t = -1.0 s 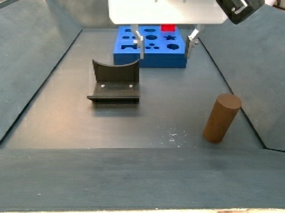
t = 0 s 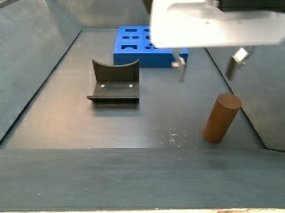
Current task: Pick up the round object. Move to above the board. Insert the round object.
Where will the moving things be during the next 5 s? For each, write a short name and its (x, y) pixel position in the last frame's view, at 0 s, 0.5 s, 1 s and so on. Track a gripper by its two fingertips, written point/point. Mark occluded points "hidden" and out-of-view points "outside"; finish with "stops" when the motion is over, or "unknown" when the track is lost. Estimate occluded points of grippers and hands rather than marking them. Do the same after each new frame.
brown cylinder peg: (222, 118) (222, 118) (222, 118) (224, 117) (227, 116) (229, 117) (227, 114) (224, 101) (228, 79) (210, 38) (190, 16)
gripper: (186, 81)/(229, 80) (201, 98)/(245, 95) (208, 113)/(252, 110) (217, 114)/(244, 112) (220, 112)/(239, 111) (221, 114)/(240, 113) (216, 110)/(237, 108) (208, 95)/(235, 92) (210, 72)/(242, 68) (195, 26)/(225, 24) outside

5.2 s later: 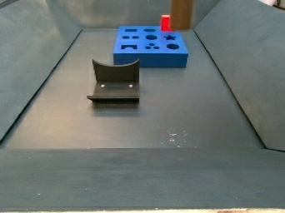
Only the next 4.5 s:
brown cylinder peg: (182, 9) (172, 3) hidden hidden hidden (151, 2) (151, 8) (151, 18) (151, 22) (155, 32)
gripper: outside outside outside outside outside outside (144, 0)/(156, 1) (145, 15)/(156, 15) (147, 18)/(158, 18) (150, 28)/(161, 28)

